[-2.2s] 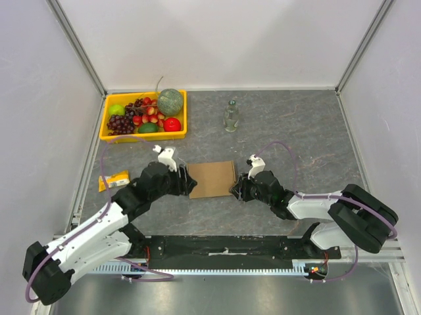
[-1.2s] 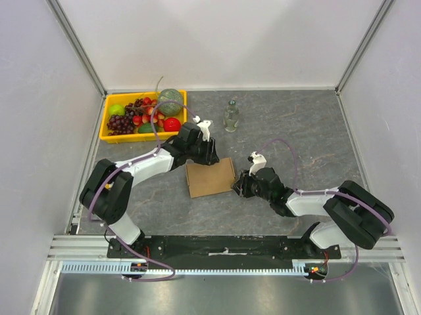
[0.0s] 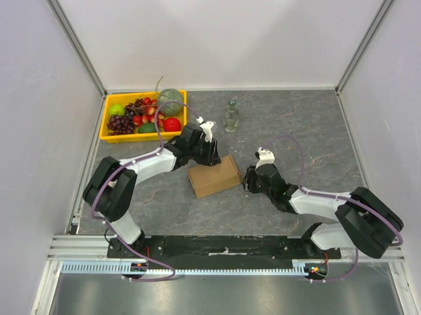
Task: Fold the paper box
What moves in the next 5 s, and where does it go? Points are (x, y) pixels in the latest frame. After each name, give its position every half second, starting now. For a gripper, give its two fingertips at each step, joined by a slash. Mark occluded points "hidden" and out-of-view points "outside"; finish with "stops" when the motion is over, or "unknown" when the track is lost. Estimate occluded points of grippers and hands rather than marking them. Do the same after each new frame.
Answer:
brown cardboard box: (214, 177) (212, 186) (211, 188) (211, 188) (211, 188) (215, 189) (218, 190) stops
robot's left gripper: (215, 160)/(220, 162) (207, 167)/(213, 168) (206, 166)/(212, 167) (201, 181)/(205, 182) (201, 180)/(205, 181) (208, 181)/(211, 183) (211, 180)/(215, 182) stops
robot's right gripper: (243, 180)/(250, 180) (247, 182)/(254, 181) (240, 185)/(248, 182) (244, 184)/(248, 183) (242, 176)/(247, 175) (238, 178)/(241, 177) (242, 186)/(245, 185) (244, 189)/(248, 188) (243, 193)/(246, 192) (245, 192)/(248, 191) (254, 188)/(256, 187)

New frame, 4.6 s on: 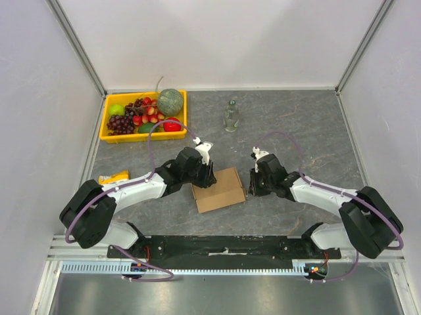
robot's right gripper: (250, 191)/(252, 190) (253, 187)/(255, 187) (245, 189)/(258, 186) (236, 194)/(248, 189) (234, 196)/(244, 192) (235, 196)/(243, 193) (236, 196)/(243, 194) (235, 197)/(242, 195) (238, 198)/(242, 196) (242, 198)/(245, 197) (242, 194)/(244, 194)

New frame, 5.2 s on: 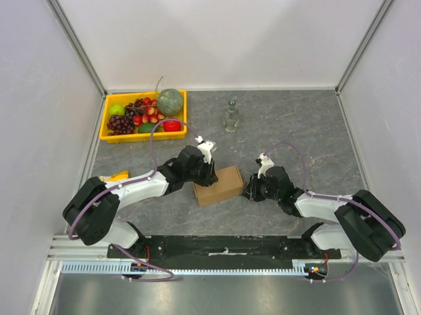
robot's right gripper: (241, 193)/(244, 192) (257, 182)/(266, 182) (253, 179)/(257, 179) (248, 178)/(250, 178) (246, 182)/(248, 182) (244, 176)/(246, 176) (243, 177)/(245, 177) (245, 184)/(247, 183) (245, 189)/(246, 189) (246, 186)/(259, 183) (237, 195)/(249, 191)

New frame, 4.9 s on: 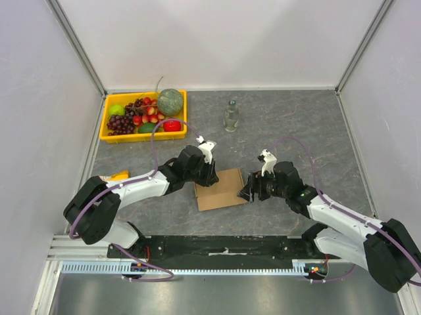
robot's left gripper: (216, 179)/(218, 180) (216, 179)/(218, 180) (216, 179)/(218, 180) (216, 179)/(217, 180) (216, 179)/(217, 180) (216, 179)/(217, 180) (216, 179)/(217, 180) (210, 177)/(214, 179) (191, 176)/(207, 179) (185, 199)/(201, 201) (188, 202)/(205, 205)
robot's right gripper: (238, 194)/(250, 189) (236, 199)/(246, 195) (236, 200)/(244, 197) (236, 201)/(243, 198) (237, 199)/(243, 197) (239, 198)/(244, 197) (239, 199)/(245, 196) (238, 189)/(248, 185) (235, 183)/(246, 181) (233, 179)/(244, 177) (232, 179)/(243, 177)

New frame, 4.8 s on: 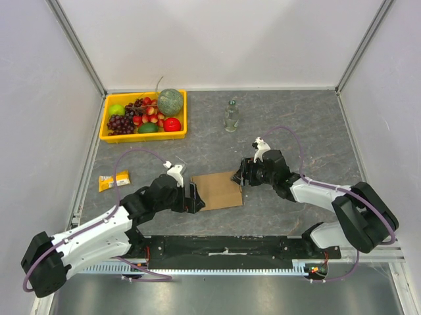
brown cardboard box: (216, 191) (216, 191) (216, 191) (217, 192) (219, 192) (220, 193) (221, 194) (224, 195) stops
robot's left gripper: (187, 201)/(204, 204) (190, 201)/(207, 204) (191, 201)/(208, 204) (194, 203)/(208, 206) (196, 206)/(207, 208) (198, 207)/(207, 209) (200, 209)/(207, 211) (203, 212)/(208, 214) (207, 214)/(211, 214) (208, 214)/(211, 213) (211, 212)/(212, 212)

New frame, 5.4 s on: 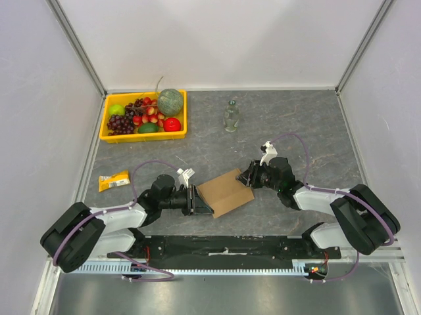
robot's left gripper: (212, 211)/(213, 211) (209, 213)/(212, 212) (201, 216)/(207, 215) (200, 202)/(206, 202) (198, 183)/(204, 182) (197, 192)/(198, 192) (200, 203)/(201, 203) (199, 202)/(200, 202) (199, 202)/(199, 202) (199, 202)/(199, 202) (199, 198)/(199, 198)
robot's right gripper: (237, 178)/(242, 177) (237, 179)/(242, 178) (237, 180)/(243, 179) (241, 180)/(249, 179) (242, 179)/(252, 177) (240, 164)/(250, 161) (225, 168)/(230, 165) (217, 171)/(222, 168) stops

